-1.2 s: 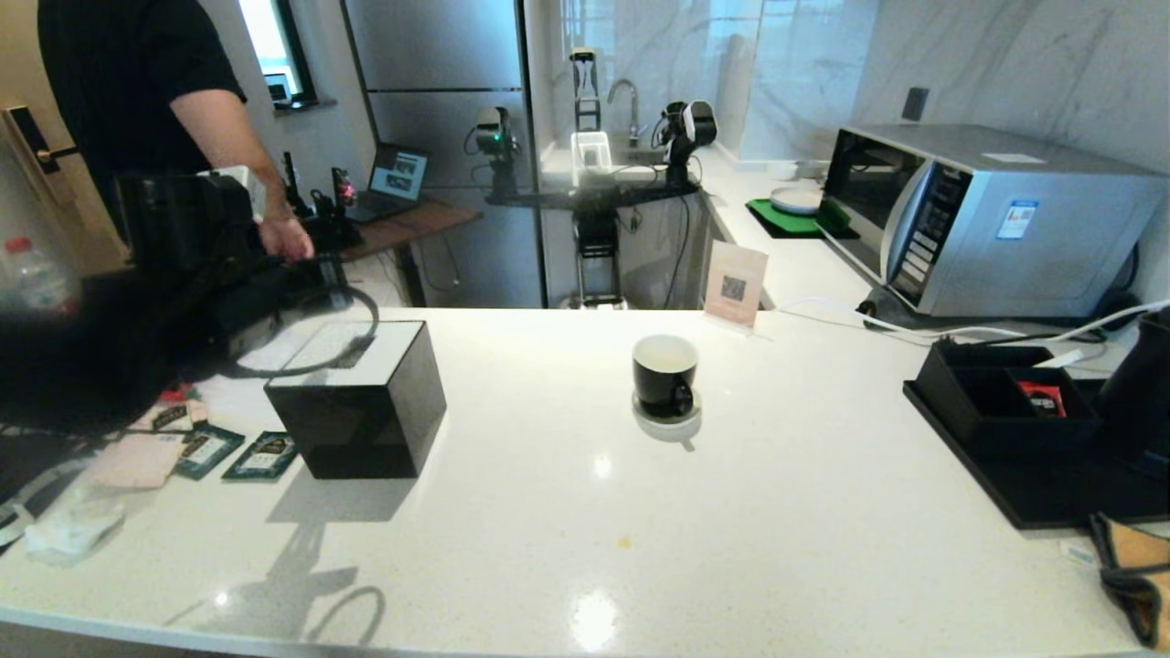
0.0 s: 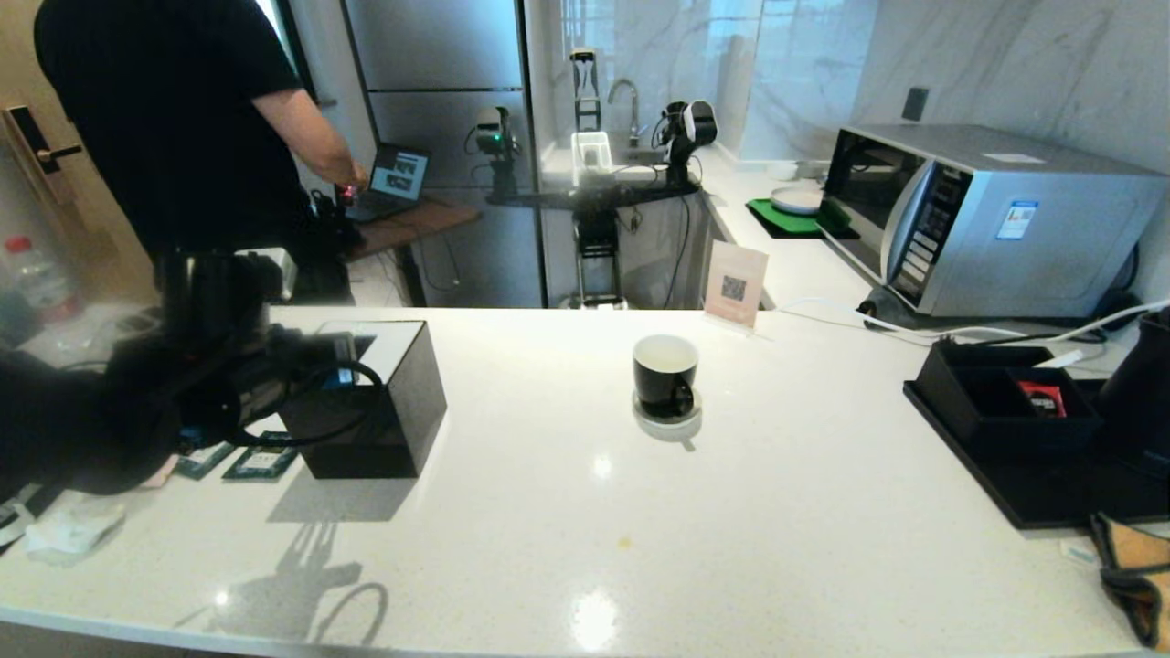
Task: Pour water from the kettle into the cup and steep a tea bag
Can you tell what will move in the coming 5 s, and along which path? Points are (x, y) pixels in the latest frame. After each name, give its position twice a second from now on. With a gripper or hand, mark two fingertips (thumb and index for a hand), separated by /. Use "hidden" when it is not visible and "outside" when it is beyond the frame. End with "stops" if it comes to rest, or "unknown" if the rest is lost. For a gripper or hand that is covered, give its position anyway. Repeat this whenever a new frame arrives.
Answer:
hand on the right: (353, 188)/(366, 185) (361, 189)/(373, 190) (375, 197)/(386, 199) (392, 293)/(404, 302) (355, 302)/(378, 311) (329, 305)/(358, 314) stops
robot's left gripper: (323, 354)/(333, 353) (281, 345)/(347, 337) (253, 369)/(341, 352) (210, 330)/(241, 325) (5, 359)/(10, 358) outside outside outside outside stops

